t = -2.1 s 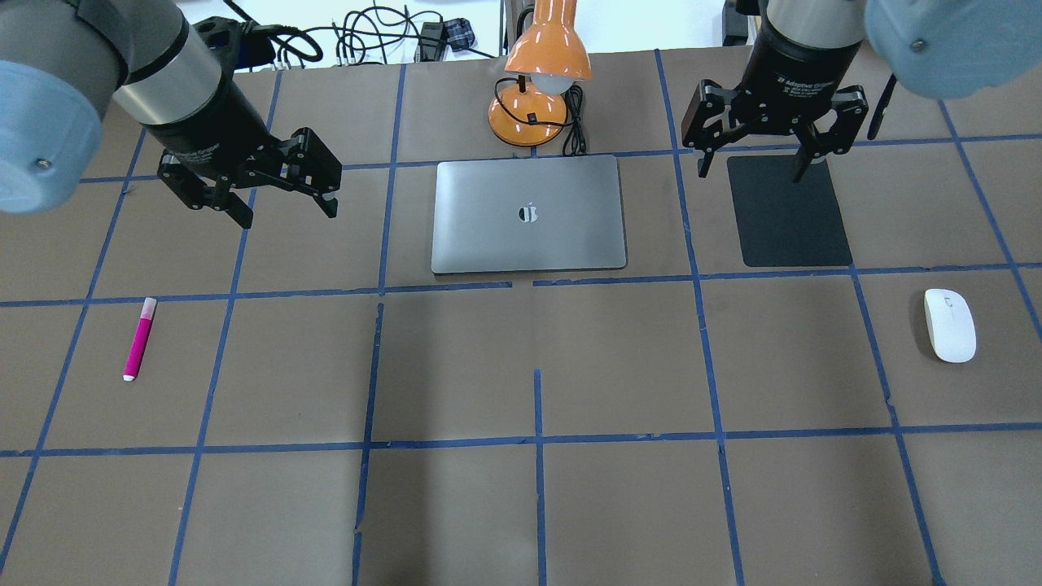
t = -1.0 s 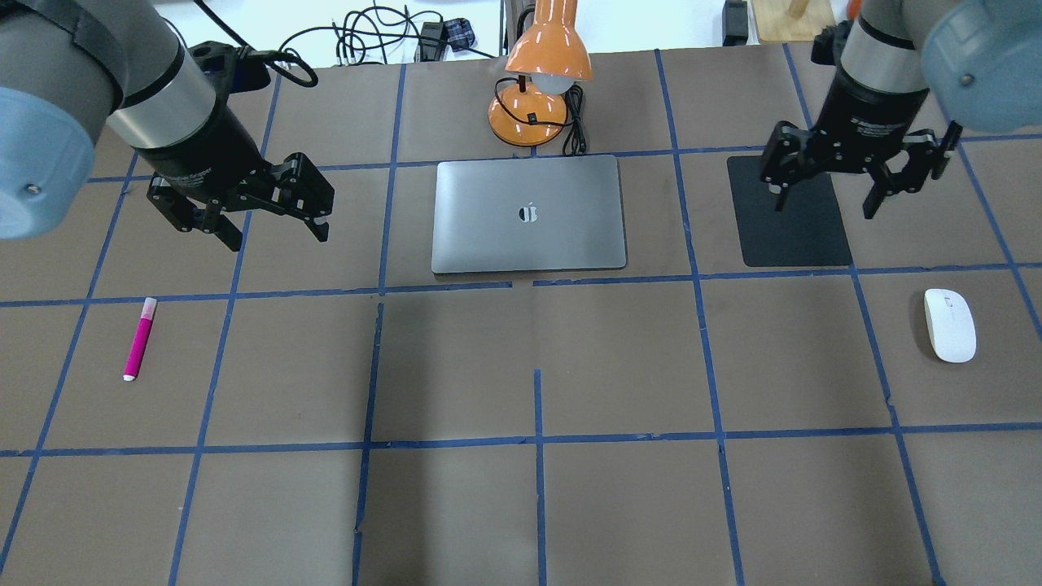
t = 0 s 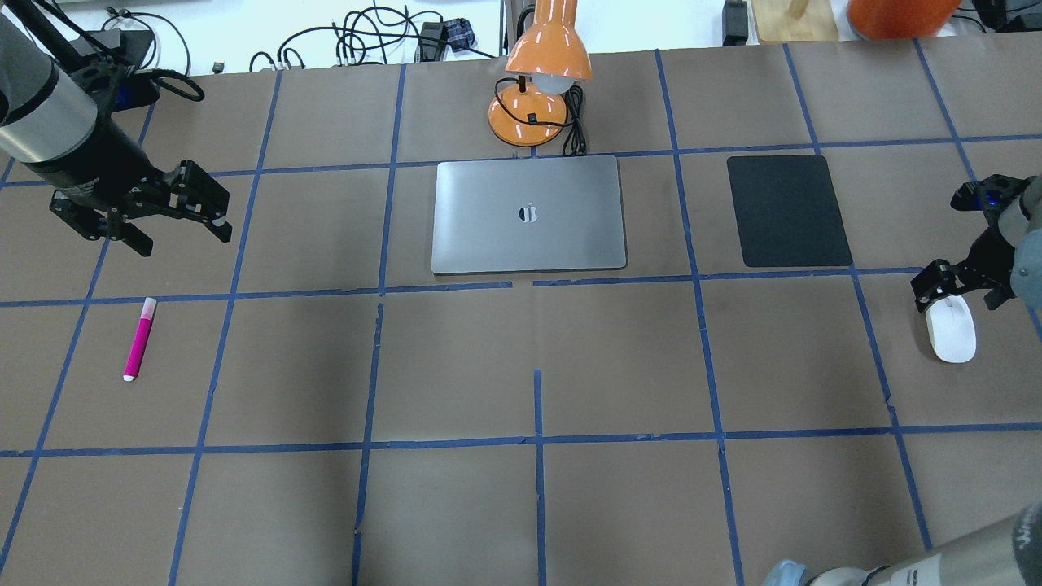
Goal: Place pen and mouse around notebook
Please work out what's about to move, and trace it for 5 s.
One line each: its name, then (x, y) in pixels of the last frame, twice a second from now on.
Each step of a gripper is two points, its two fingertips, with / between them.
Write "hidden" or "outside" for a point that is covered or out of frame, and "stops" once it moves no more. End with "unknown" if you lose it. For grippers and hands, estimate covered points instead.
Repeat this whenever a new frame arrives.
pink marker pen: (140, 339) (140, 339) (140, 339) (140, 339) (140, 339) (140, 339) (140, 339) (140, 339) (129, 325) (113, 304) (170, 271)
white computer mouse: (949, 324) (949, 324) (949, 324) (941, 299) (922, 246) (855, 213) (791, 210) stops
robot's left gripper: (155, 251)/(228, 237) (123, 260)/(189, 255) (106, 289)/(165, 288) (89, 307)/(143, 309) (100, 314)/(151, 314) (116, 321)/(156, 322) (126, 324)/(157, 324) (133, 326)/(156, 326) (137, 326)/(146, 326) (111, 294)/(121, 292) (159, 264)/(169, 259)
robot's right gripper: (923, 303)/(988, 302) (921, 315)/(984, 312) (919, 321)/(979, 317) (931, 315)/(972, 312) (896, 240)/(939, 237) (788, 200)/(826, 198) (771, 205)/(808, 203) (771, 180)/(830, 177) (747, 162)/(819, 151) (706, 167)/(787, 152) (712, 175)/(793, 162)

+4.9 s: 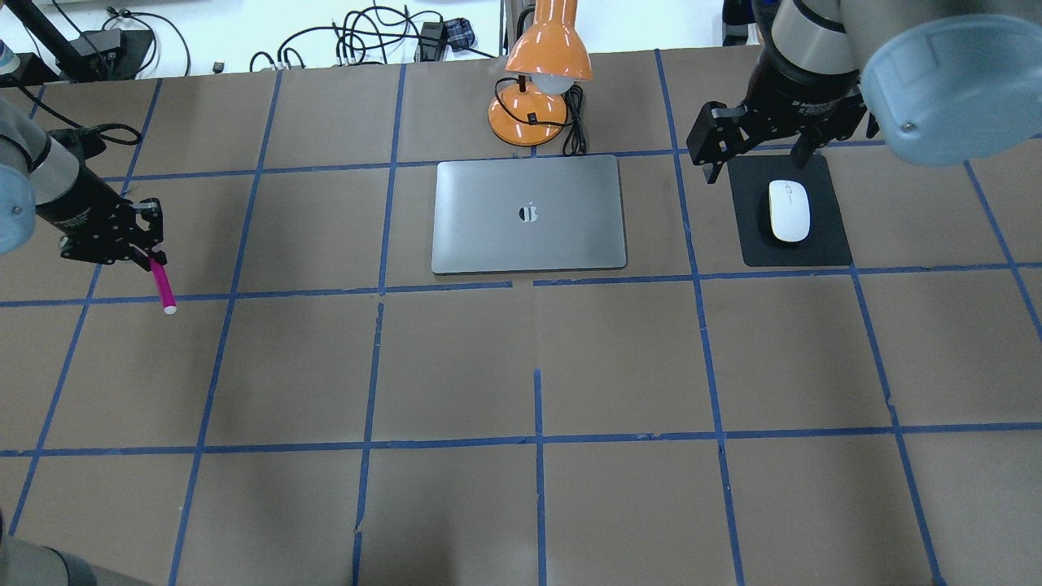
pink marker pen: (160, 273) (253, 255) (357, 260) (430, 282) (482, 301) (508, 310) (532, 319) stops
robot's left gripper: (150, 266)/(160, 262) (240, 250)/(249, 243) (360, 260)/(367, 252) (429, 289)/(435, 281) (469, 303)/(473, 294) (505, 312)/(508, 303) (516, 321)/(518, 312) (517, 323)/(519, 313) (503, 321)/(521, 281) (456, 280)/(500, 240) (381, 239)/(442, 220)
robot's right gripper: (710, 175)/(791, 162) (729, 154)/(814, 145) stops

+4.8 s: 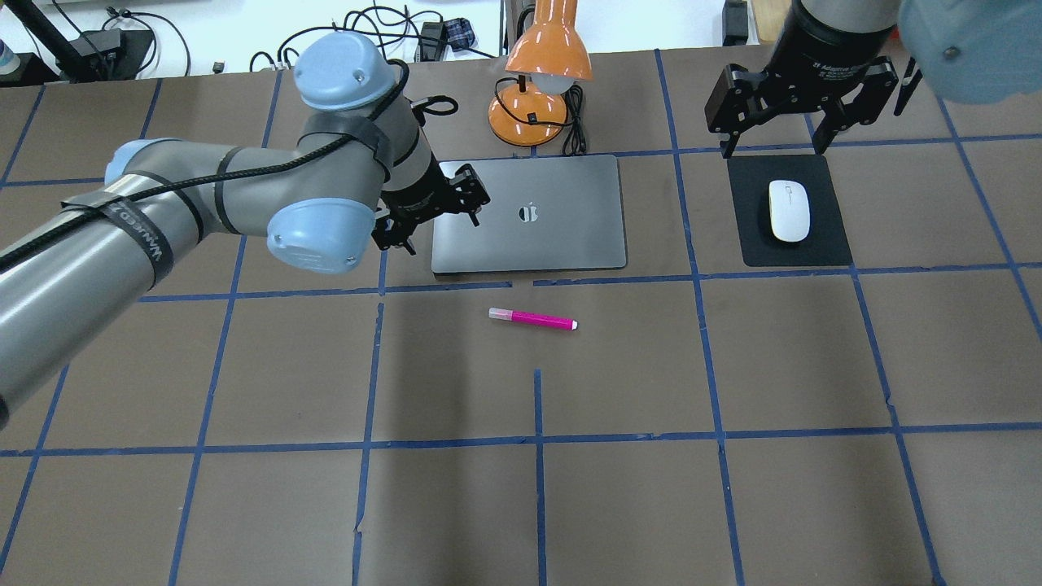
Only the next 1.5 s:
robot's left gripper: (414, 249)/(471, 223) (325, 231)/(390, 221) (242, 237)/(315, 233) (215, 249)/(294, 246)

